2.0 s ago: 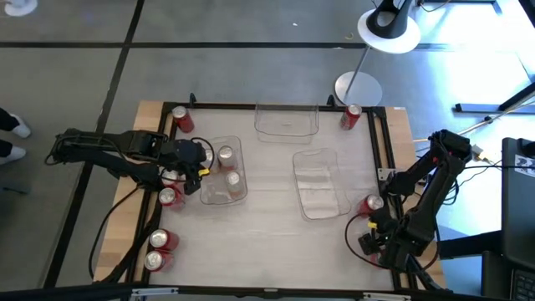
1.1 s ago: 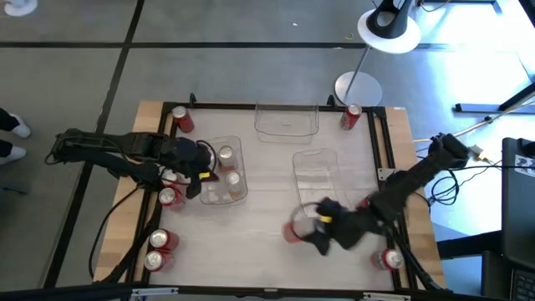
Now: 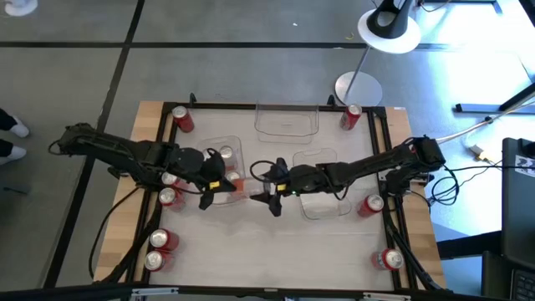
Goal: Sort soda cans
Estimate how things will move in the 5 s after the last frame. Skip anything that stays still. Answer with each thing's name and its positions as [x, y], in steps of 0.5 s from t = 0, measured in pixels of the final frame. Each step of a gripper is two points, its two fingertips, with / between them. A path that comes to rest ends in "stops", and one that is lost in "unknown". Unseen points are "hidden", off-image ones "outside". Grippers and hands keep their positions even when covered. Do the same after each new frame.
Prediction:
silver and red soda can: [247, 188] [235, 167] [225, 173] [221, 174] [222, 172] [217, 174] [210, 171] [211, 167] [214, 164] [224, 166] [220, 161]
robot's left gripper: [236, 192]/[236, 192] [223, 191]/[223, 191] [204, 165]/[204, 165] [210, 156]/[210, 167] [223, 167]/[223, 186] [226, 172]/[226, 188] [219, 165]/[219, 181] [221, 161]/[219, 178] [223, 163]/[220, 179] [230, 168]/[229, 184] [227, 160]/[226, 176]
robot's right gripper: [249, 190]/[253, 176] [237, 178]/[241, 162] [228, 180]/[231, 162] [226, 178]/[229, 162] [226, 182]/[228, 166] [227, 186]/[229, 167] [238, 175]/[240, 154] [215, 169]/[215, 149] [214, 171]/[214, 151] [213, 166]/[216, 144] [213, 166]/[216, 146]

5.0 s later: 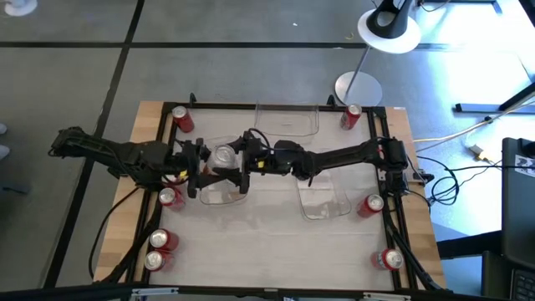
silver and red soda can: [220, 161] [220, 161] [217, 163] [213, 172] [214, 182] [216, 184] stops
robot's left gripper: [227, 160]/[226, 176] [227, 160]/[226, 178] [210, 153]/[209, 169] [197, 140]/[198, 155] [197, 139]/[198, 154] [198, 140]/[200, 155] [198, 140]/[200, 155] [198, 142]/[200, 157] [202, 146]/[206, 161] [202, 165]/[206, 178] [207, 178]/[212, 186]
robot's right gripper: [213, 166]/[216, 146] [214, 163]/[215, 147] [212, 165]/[214, 149] [204, 184]/[208, 167] [203, 186]/[209, 172] [204, 190]/[212, 173] [204, 190]/[212, 172] [205, 188]/[212, 168] [216, 191]/[219, 169] [227, 204]/[230, 183] [234, 204]/[237, 183]

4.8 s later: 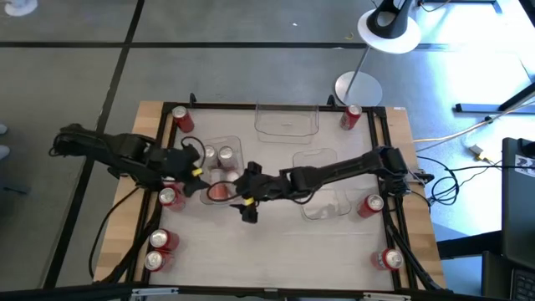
silver and red soda can: [218, 185] [218, 185] [220, 186] [220, 186] [220, 186] [219, 186] [221, 188] [225, 199] [229, 209] [231, 214] [233, 216]
clear plastic bin: [222, 171] [222, 171] [222, 171] [222, 171] [222, 170] [222, 169] [222, 172] [225, 181] [228, 190] [231, 194] [234, 196]
silver and orange soda can: [227, 158] [227, 158] [227, 158] hidden [227, 158] [227, 157] [228, 160] [232, 166] [236, 174] [238, 178] [239, 181]
silver and orange soda can: [235, 183] [235, 183] [235, 183] [235, 183] [235, 183] [234, 181] [235, 183] [238, 187] [243, 194] [246, 198] [248, 201]
robot's left gripper: [204, 174]/[210, 186] [213, 176]/[213, 176] [218, 166]/[218, 166] [218, 167]/[219, 167] [215, 166]/[215, 166] [211, 165]/[211, 165] [215, 175]/[215, 175] [221, 183]/[221, 183] [225, 192]/[225, 192] [229, 202]/[229, 202] [230, 204]/[230, 204]
robot's right gripper: [230, 205]/[234, 184] [234, 199]/[237, 178] [237, 200]/[240, 179] [240, 202]/[243, 183] [240, 204]/[243, 184] [239, 207]/[241, 187] [239, 207]/[241, 187] [239, 208]/[241, 187] [239, 205]/[242, 185] [241, 204]/[244, 183] [260, 222]/[260, 201]

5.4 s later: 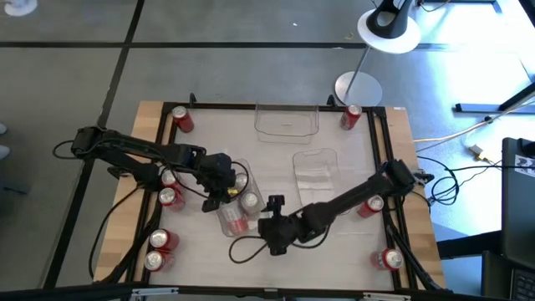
robot's left gripper: [230, 204]/[230, 204] [232, 217]/[232, 217] [228, 214]/[228, 214] [218, 180]/[218, 180] [219, 192]/[220, 193] [218, 174]/[223, 187] [216, 169]/[222, 181] [216, 176]/[221, 187] [216, 186]/[218, 195] [218, 192]/[218, 192] [218, 189]/[218, 189]
robot's right gripper: [262, 232]/[262, 211] [255, 220]/[258, 200] [252, 215]/[257, 196] stops

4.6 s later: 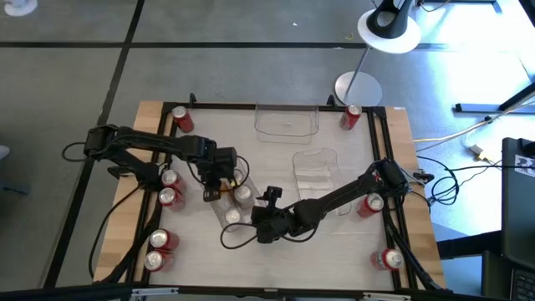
silver and red soda can: [233, 217] [232, 217] [232, 216] [231, 216] [231, 216] [231, 216] [226, 210] [220, 200] [216, 191] stops
clear plastic bin: [233, 194] [232, 193] [232, 193] [232, 192] [232, 191] [232, 191] [228, 185] [224, 177] [222, 169] stops
silver and orange soda can: [222, 194] [221, 193] hidden hidden hidden hidden [213, 169] [213, 163] [212, 153] stops
silver and orange soda can: [237, 179] [236, 178] [235, 178] [235, 178] [235, 177] [235, 177] [234, 172] [232, 165] [230, 158] stops
silver and orange soda can: [244, 196] [243, 196] [243, 195] [243, 195] [243, 194] [243, 194] [241, 189] [237, 182] [234, 176] stops
robot's left gripper: [218, 191]/[218, 191] [220, 193]/[220, 193] [223, 208]/[223, 208] [213, 196]/[213, 196] [226, 204]/[226, 204] [228, 204]/[228, 204] [222, 197]/[222, 198] [218, 183]/[218, 183] [210, 157]/[210, 157] [207, 137]/[207, 137] [212, 132]/[212, 132]

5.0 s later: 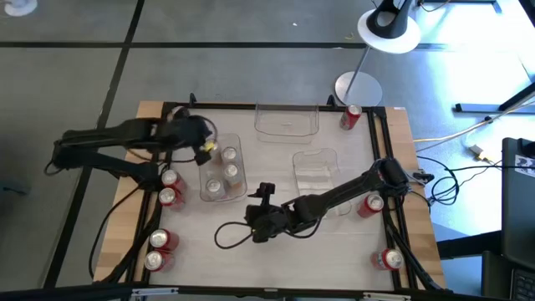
robot's left gripper: [212, 132]/[212, 132] [204, 128]/[204, 128] [210, 114]/[214, 121] [188, 97]/[203, 107] [178, 102]/[193, 109] [180, 106]/[193, 115] [179, 108]/[190, 119] [189, 109]/[199, 121] [182, 110]/[193, 121] [185, 99]/[196, 111] [182, 100]/[193, 117]
robot's right gripper: [245, 216]/[249, 195] [251, 195]/[255, 175] [269, 155]/[271, 134] [288, 145]/[294, 127] [289, 153]/[292, 135] [286, 156]/[287, 137] [283, 157]/[284, 138] stops

